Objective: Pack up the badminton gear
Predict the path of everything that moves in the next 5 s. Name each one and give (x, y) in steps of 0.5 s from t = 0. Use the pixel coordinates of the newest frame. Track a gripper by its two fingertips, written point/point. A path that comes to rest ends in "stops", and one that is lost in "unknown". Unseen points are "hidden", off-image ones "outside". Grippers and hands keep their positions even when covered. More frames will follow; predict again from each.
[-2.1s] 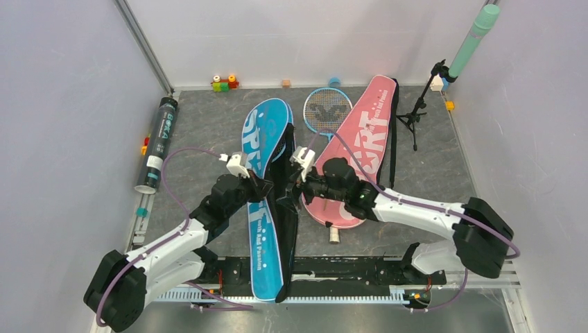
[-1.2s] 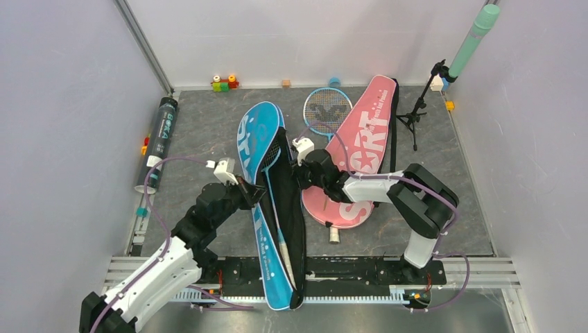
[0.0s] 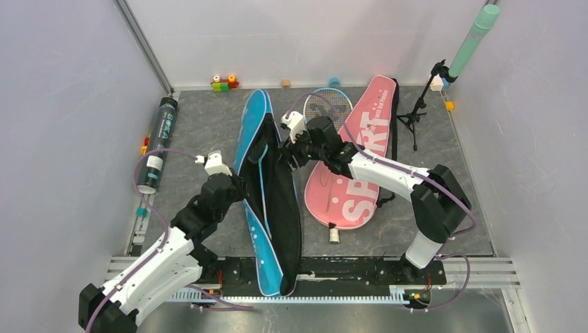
blue racket bag: (269, 190) (252, 190) (252, 189) (252, 189) (252, 189) (250, 186) (251, 184) (241, 146) (240, 143) (244, 151) (244, 153)
blue badminton racket: (329, 155) (329, 155) (321, 158) (313, 162) (304, 166) (307, 109) (308, 95) (300, 135) (297, 153) (296, 155) (296, 135)
second blue badminton racket: (263, 185) (246, 184) (246, 184) (246, 184) (246, 184) (245, 182) (246, 180) (235, 141) (234, 138) (239, 146) (239, 148)
robot's left gripper: (245, 179)/(245, 179) (244, 180)/(244, 180) (245, 179)/(245, 179) (245, 179)/(245, 179) (244, 179)/(244, 179) (239, 178)/(239, 178) (243, 176)/(243, 176) (232, 130)/(232, 130) (232, 134)/(232, 134) (236, 141)/(236, 141) (234, 141)/(234, 141)
robot's right gripper: (280, 161)/(290, 149) (306, 144)/(323, 134) (319, 146)/(336, 138) (320, 139)/(325, 137) (298, 150)/(298, 150) (308, 106)/(308, 106) (308, 99)/(308, 99) (307, 105)/(307, 105) (299, 154)/(316, 145) (293, 158)/(298, 156) (301, 151)/(301, 151)

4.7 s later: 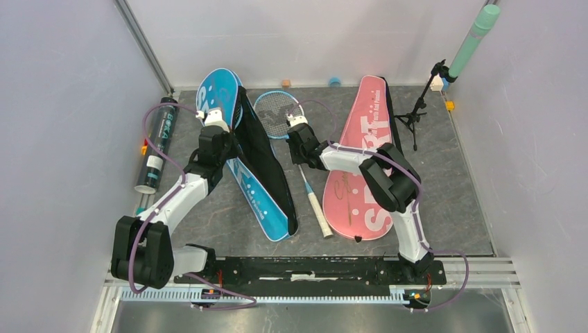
blue racket bag: (246, 153) (243, 154) (242, 154) (247, 157) (254, 160) (258, 161) (258, 162) (256, 162) (253, 157) (254, 148) (273, 171)
blue badminton racket: (296, 155) (297, 114) (299, 143) (285, 154) (271, 162) (264, 165) (264, 166) (261, 165) (258, 158) (259, 149) (274, 168)
robot's left gripper: (236, 141)/(236, 141) (232, 142)/(232, 142) (230, 142)/(230, 142) (239, 143)/(239, 143) (256, 149)/(256, 149) (258, 150)/(258, 150) (258, 150)/(258, 150) (257, 151)/(257, 151) (263, 152)/(263, 152) (269, 147)/(269, 147) (272, 161)/(272, 161)
robot's right gripper: (296, 155)/(296, 155) (303, 128)/(303, 128) (313, 154)/(313, 154) (298, 170)/(298, 170) (263, 161)/(264, 160) (291, 196)/(302, 182) (295, 232)/(301, 218) (291, 233)/(294, 229) (275, 219)/(279, 215) (268, 212)/(271, 211) (277, 204)/(283, 195)

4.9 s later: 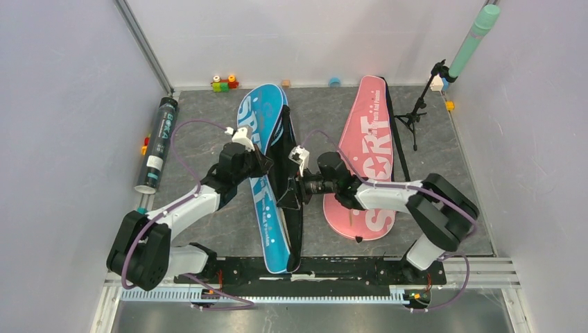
blue racket bag: (273, 171) (276, 175) (276, 179) (275, 179) (291, 179) (296, 177) (294, 182) stops
blue badminton racket: (274, 167) (275, 171) (275, 177) (273, 176) (290, 172) (297, 167) (292, 174) stops
second blue badminton racket: hidden (272, 172) (273, 177) (271, 176) (289, 173) (295, 167) (291, 175) stops
robot's left gripper: (272, 161)/(272, 161) (271, 164)/(271, 164) (272, 170)/(272, 170) (264, 166)/(264, 166) (257, 166)/(257, 166) (258, 165)/(258, 165) (258, 172)/(258, 172) (261, 173)/(261, 173) (263, 173)/(263, 173) (260, 176)/(260, 176) (253, 182)/(259, 180)
robot's right gripper: (277, 205)/(282, 197) (290, 197)/(300, 187) (278, 187)/(287, 182) (306, 185)/(306, 185) (330, 181)/(330, 181) (338, 182)/(338, 182) (337, 184)/(337, 184) (320, 196)/(335, 181) (307, 213)/(318, 199) (301, 199)/(308, 196) (303, 198)/(303, 198)

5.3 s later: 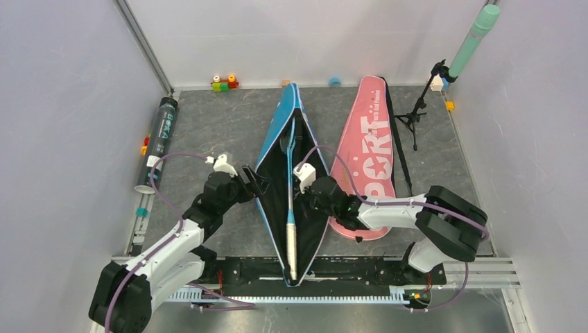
blue racket bag: (293, 185) (291, 181) (290, 182) (289, 184) (287, 185) (285, 187) (277, 189) (273, 190) (274, 189) (283, 187) (289, 187)
blue badminton racket: (290, 177) (285, 178) (286, 179) (285, 181) (283, 182) (282, 183) (275, 186) (271, 186) (273, 184) (282, 180) (289, 181)
second blue badminton racket: (289, 177) (284, 178) (284, 179) (283, 181) (282, 182) (280, 183) (273, 186) (269, 186) (271, 184) (280, 180) (287, 181)
robot's left gripper: (251, 186)/(268, 180) (264, 190)/(280, 187) (267, 192)/(288, 190) (270, 196)/(291, 195) (277, 194)/(277, 194) (270, 196)/(270, 196) (269, 199)/(269, 199) (267, 198)/(267, 198) (260, 198)/(260, 198) stops
robot's right gripper: (293, 201)/(293, 201) (285, 203)/(285, 203) (287, 195)/(287, 195) (290, 177)/(290, 177) (302, 196)/(322, 180) (293, 201)/(309, 195) (286, 209)/(298, 207) (280, 201)/(286, 201) (316, 201)/(316, 201) (345, 205)/(345, 205) (361, 203)/(361, 203)

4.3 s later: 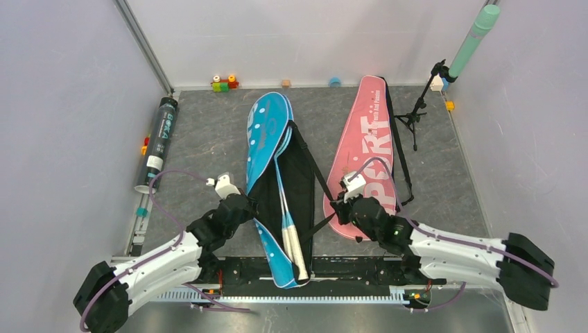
blue racket bag: (281, 187) (287, 187) (294, 187) (298, 187) (298, 187) (298, 187) (296, 186) (290, 177) (281, 177) (276, 175) (280, 183)
blue badminton racket: (280, 180) (287, 181) (293, 181) (297, 182) (297, 183) (297, 184) (297, 180) (304, 167) (289, 169) (281, 172) (286, 180)
second blue badminton racket: (278, 180) (285, 181) (292, 181) (296, 181) (296, 182) (296, 182) (296, 180) (301, 168) (285, 171) (278, 173) (280, 181)
robot's left gripper: (255, 200)/(255, 200) (256, 200)/(256, 200) (264, 198)/(264, 198) (276, 196)/(276, 196) (276, 196)/(276, 196) (278, 196)/(278, 196) (281, 199)/(281, 199) (270, 195)/(270, 195) (271, 200)/(283, 201) (283, 202)/(284, 202) (283, 205)/(284, 205)
robot's right gripper: (331, 202)/(331, 202) (356, 204)/(356, 204) (359, 203)/(359, 203) (323, 220)/(341, 204) (312, 251)/(321, 232) (293, 233)/(306, 220) (287, 228)/(289, 228) (313, 210)/(316, 208) (303, 205)/(306, 204) (289, 194)/(293, 193) (280, 198)/(289, 194)

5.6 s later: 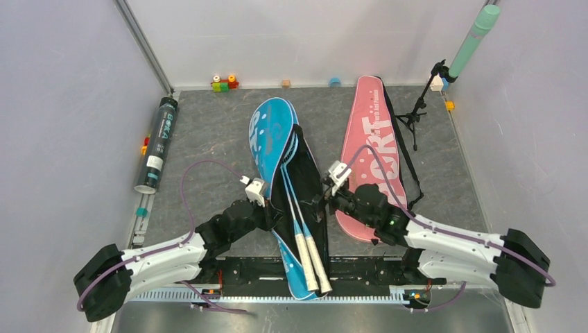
robot's left gripper: (283, 211)/(284, 211) (282, 213)/(283, 213) (281, 213)/(282, 213) (277, 208)/(277, 208) (262, 199)/(263, 199) (265, 196)/(266, 196) (272, 199)/(272, 199) (273, 198)/(274, 198) (274, 198)/(274, 198) (275, 199)/(276, 199) (274, 209)/(278, 209)
robot's right gripper: (301, 201)/(318, 181) (313, 207)/(325, 198) (306, 197)/(318, 189) (319, 208)/(319, 208) (375, 195)/(375, 195) (363, 197)/(372, 193) (320, 213)/(337, 198) (292, 234)/(303, 223) (285, 234)/(296, 223) (287, 228)/(288, 227) (273, 201)/(277, 198)

